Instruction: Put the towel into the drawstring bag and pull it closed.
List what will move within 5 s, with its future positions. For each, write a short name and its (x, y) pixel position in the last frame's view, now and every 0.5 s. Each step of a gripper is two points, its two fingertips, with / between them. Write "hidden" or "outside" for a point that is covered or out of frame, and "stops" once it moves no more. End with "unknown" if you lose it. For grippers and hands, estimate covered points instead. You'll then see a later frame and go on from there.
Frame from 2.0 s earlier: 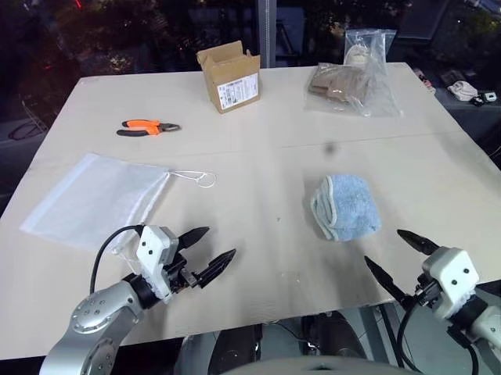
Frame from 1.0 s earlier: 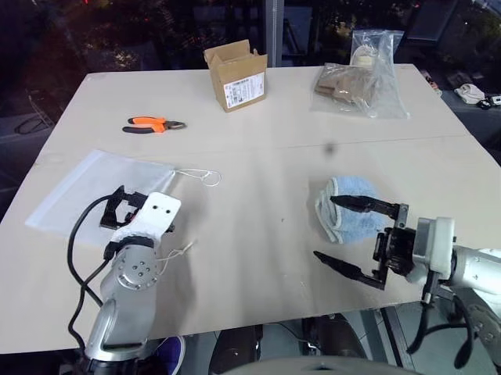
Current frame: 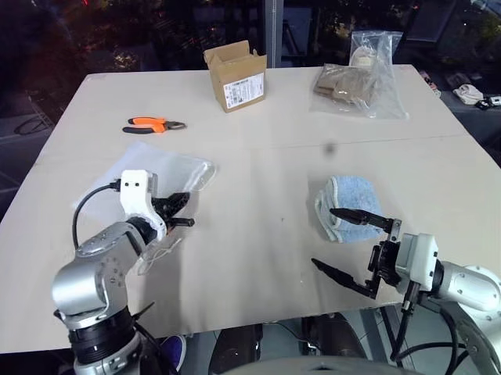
white mesh drawstring bag: (142, 191) (153, 191) (153, 191) (153, 191) (152, 190) (140, 186) (156, 188) (178, 191) (200, 194) (206, 193) (219, 185)
light blue towel: (350, 209) (350, 209) (350, 209) (350, 209) (350, 209) (350, 209) (349, 210) (349, 210) (348, 210) (310, 204) (262, 205)
left gripper: (189, 194)/(189, 197) (179, 191)/(193, 198) (182, 192)/(196, 202) (189, 195)/(204, 205) (186, 198)/(200, 207) (175, 199)/(178, 202) (188, 194)/(191, 196) (208, 190)/(210, 192) (229, 185)/(229, 187) (241, 184)/(242, 187) (252, 185)/(253, 187)
right gripper: (311, 259)/(330, 210) (310, 260)/(330, 213) (312, 261)/(332, 215) (314, 261)/(333, 216) (312, 262)/(332, 216) (312, 259)/(331, 213) (323, 243)/(338, 210) (337, 223)/(347, 206) (351, 203)/(356, 202) (312, 198)/(318, 194) (263, 197)/(272, 189)

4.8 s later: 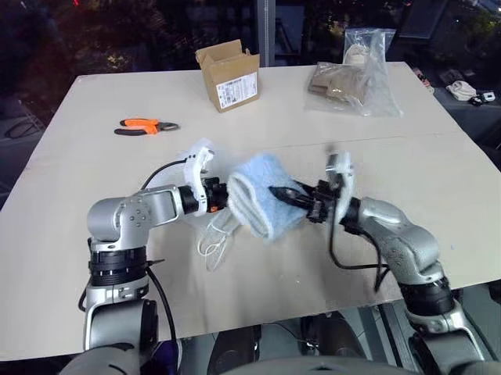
white mesh drawstring bag: (213, 192) (229, 173) (230, 171) (231, 169) (225, 164) (215, 159) (208, 157) (206, 158) (209, 160) (213, 159) (217, 161)
light blue towel: (268, 196) (253, 218) (255, 214) (257, 210) (252, 200) (242, 189) (234, 182) (232, 180) (236, 181) (239, 183) (239, 185)
left gripper: (252, 187)/(253, 190) (251, 180)/(252, 183) (254, 183)/(255, 186) (257, 186)/(258, 189) (256, 189)/(256, 191) (259, 188)/(259, 191) (254, 186)/(254, 188) (242, 177)/(243, 179) (240, 170)/(241, 172) (243, 169)/(243, 171) (245, 168)/(246, 171)
right gripper: (268, 188)/(278, 181) (256, 211)/(263, 202) (261, 216)/(270, 206) (266, 220)/(277, 210) (267, 204)/(277, 197) (259, 190)/(266, 185) (249, 186)/(258, 180) (255, 183)/(272, 170) (264, 172)/(286, 159) (255, 176)/(274, 166) (241, 187)/(259, 180)

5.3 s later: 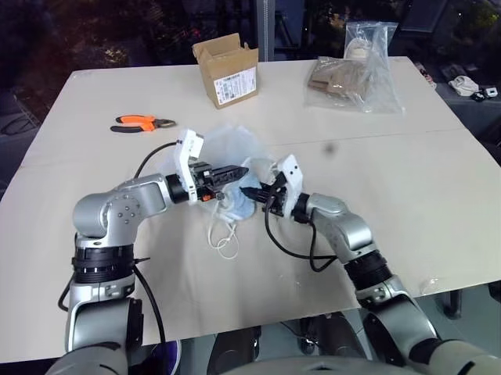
white mesh drawstring bag: (221, 165) (240, 156) (246, 152) (238, 154) (255, 160) (259, 157) (258, 157) (256, 157) (253, 158) (252, 158) (249, 160)
light blue towel: (237, 186) (249, 175) (251, 167) (247, 167) (258, 170) (261, 167) (261, 169) (259, 171) (256, 171) stops
left gripper: (248, 168)/(248, 170) (260, 165)/(261, 167) (265, 176)/(265, 178) (274, 178)/(274, 180) (268, 152)/(268, 155) (267, 146)/(267, 149) (266, 149)/(266, 151) (262, 153)/(262, 155) (254, 153)/(254, 155) (252, 150)/(252, 153) (232, 160)/(235, 164)
right gripper: (240, 188)/(257, 182) (256, 180)/(268, 171) (264, 175)/(272, 167) (262, 184)/(270, 175) (283, 188)/(298, 173) (310, 173)/(328, 163) (312, 172)/(324, 163) (303, 172)/(309, 166) (311, 178)/(319, 173) (308, 178)/(325, 168) (317, 169)/(331, 161)

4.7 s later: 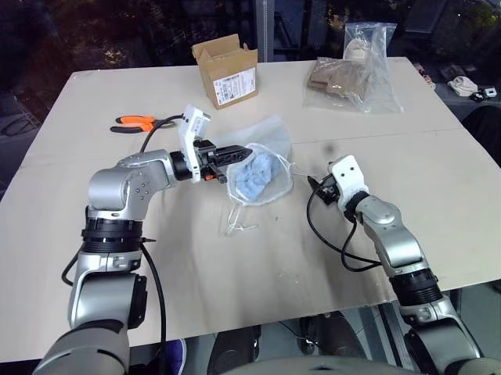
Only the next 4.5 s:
white mesh drawstring bag: (252, 159) (247, 161) (248, 162) (254, 161) (258, 141) (267, 110) (284, 103) (296, 108) (288, 156) (292, 165)
light blue towel: (255, 171) (251, 175) (252, 176) (256, 174) (257, 147) (267, 120) (285, 113) (297, 115) (290, 154) (294, 162)
left gripper: (252, 149)/(252, 152) (219, 167)/(224, 173) (210, 189)/(220, 198) (216, 194)/(225, 201) (172, 119)/(175, 122) (118, 41)/(122, 43) (88, 36)/(92, 40) (101, 62)/(105, 65) (220, 152)/(231, 163) (208, 171)/(227, 190)
right gripper: (308, 177)/(328, 164) (323, 164)/(333, 158) (336, 155)/(339, 154) (344, 152)/(347, 150) (382, 101)/(386, 99) (432, 38)/(436, 36) outside outside (367, 189)/(381, 175) (362, 221)/(385, 197)

